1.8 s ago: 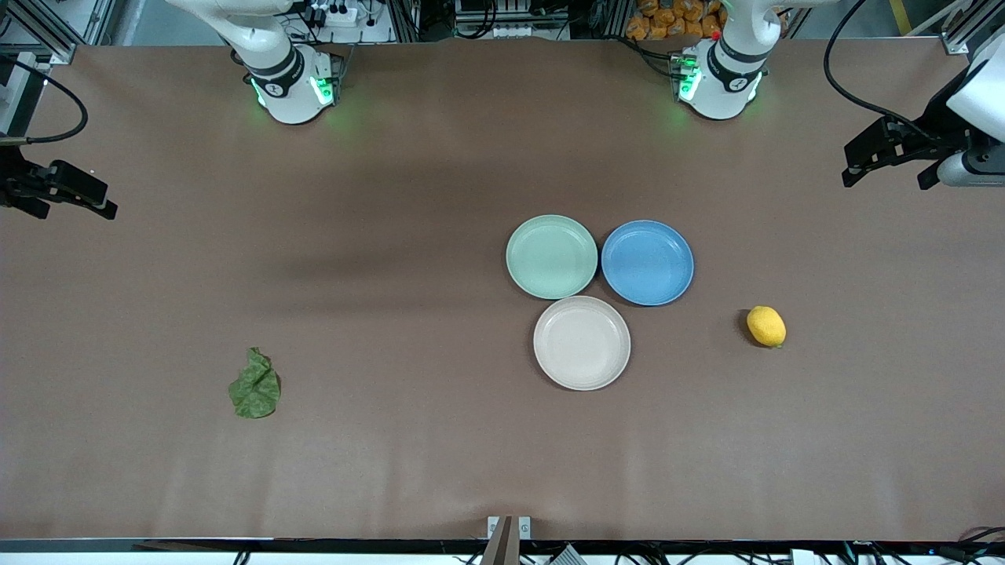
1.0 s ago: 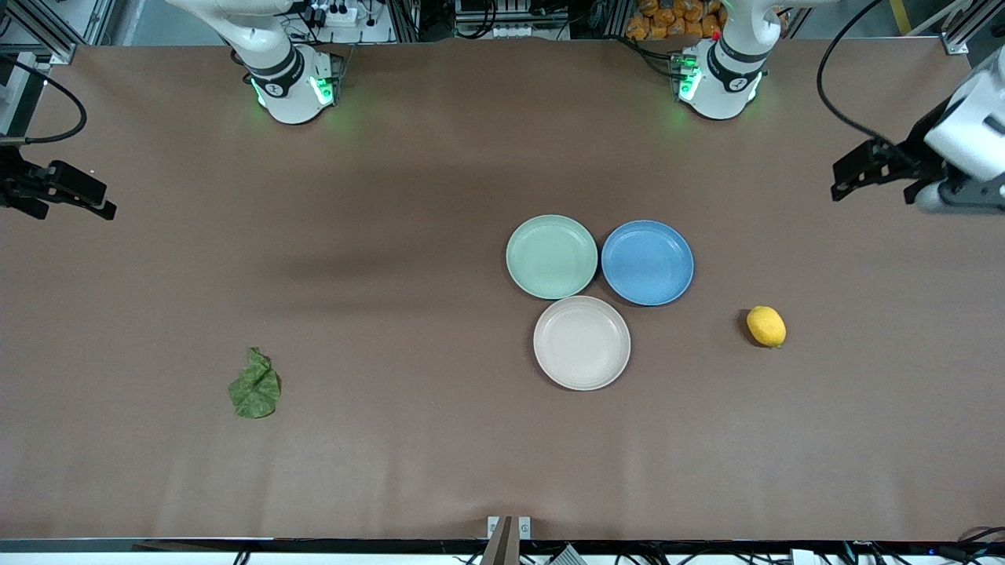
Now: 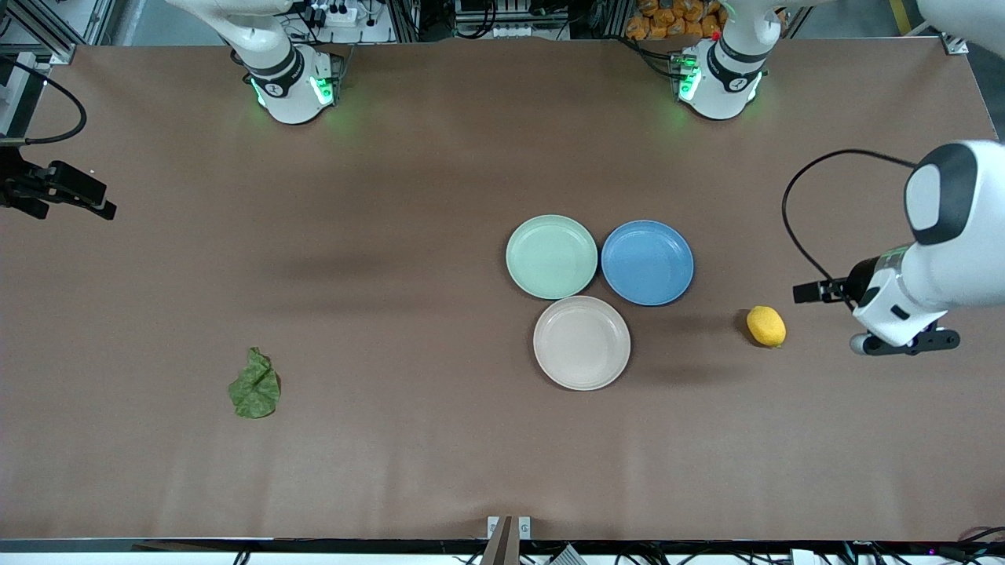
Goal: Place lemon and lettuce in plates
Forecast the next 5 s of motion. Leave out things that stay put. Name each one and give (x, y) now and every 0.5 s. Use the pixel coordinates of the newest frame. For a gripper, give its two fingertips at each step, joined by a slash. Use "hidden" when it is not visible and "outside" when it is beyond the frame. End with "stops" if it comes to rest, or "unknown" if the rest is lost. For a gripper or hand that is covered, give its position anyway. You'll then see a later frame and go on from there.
yellow lemon: (766, 326) (766, 326) (766, 326) (766, 326) (766, 326) (766, 327) (766, 340) (715, 341) (631, 333) (585, 333) (579, 339)
robot's left gripper: (797, 296)/(849, 291) (783, 322)/(830, 313) (781, 330)/(826, 320) (768, 333)/(810, 321) (751, 333)/(790, 321) (752, 331)/(780, 323) (756, 345)/(785, 337) (706, 353)/(733, 340) (623, 342)/(650, 327) (572, 340)/(598, 327) (563, 346)/(599, 327)
robot's right gripper: (49, 213)/(112, 214) (51, 213)/(113, 214) (53, 211)/(116, 211) (54, 210)/(118, 210) (70, 220)/(132, 219) (165, 294)/(215, 292) (219, 334)/(259, 334) (227, 364)/(265, 365) (234, 374)/(266, 375) (248, 379)/(249, 379) (239, 359)/(240, 359)

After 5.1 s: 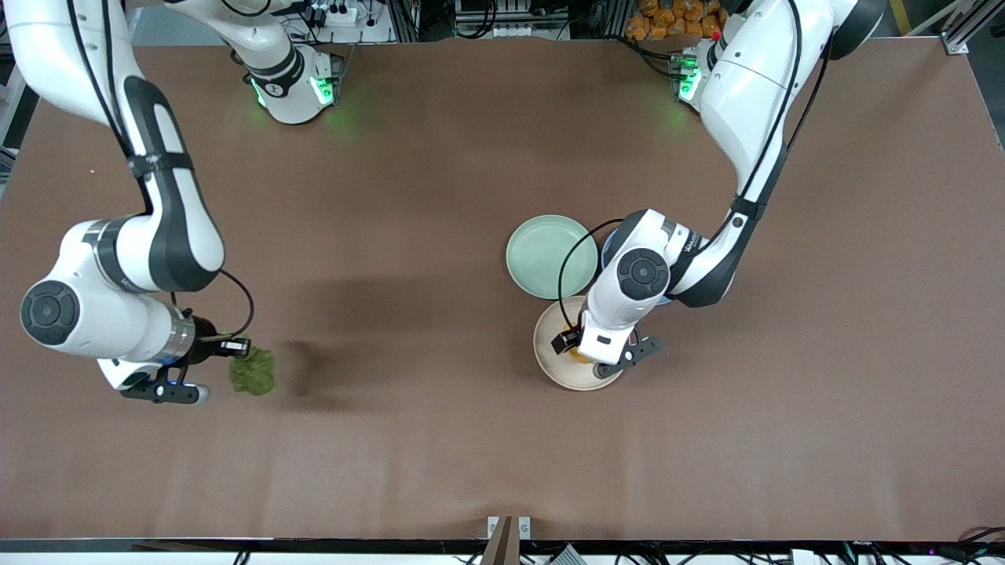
green lettuce leaf: (251, 369) (378, 333) (475, 295) (528, 281) (551, 270) stops
robot's left gripper: (563, 348)/(600, 329) (611, 373)/(646, 349) (694, 368)/(732, 346) (725, 328)/(768, 314) (794, 271)/(844, 260) (843, 248)/(900, 237) (848, 206)/(914, 204) stops
robot's right gripper: (244, 351)/(245, 351) (384, 308)/(385, 309) (479, 269)/(480, 269) (538, 258)/(539, 259) (553, 249)/(564, 253) (504, 211)/(549, 228) (355, 233)/(410, 250) (206, 276)/(268, 287) (134, 292)/(200, 298) (80, 283)/(150, 284) (48, 253)/(117, 253)

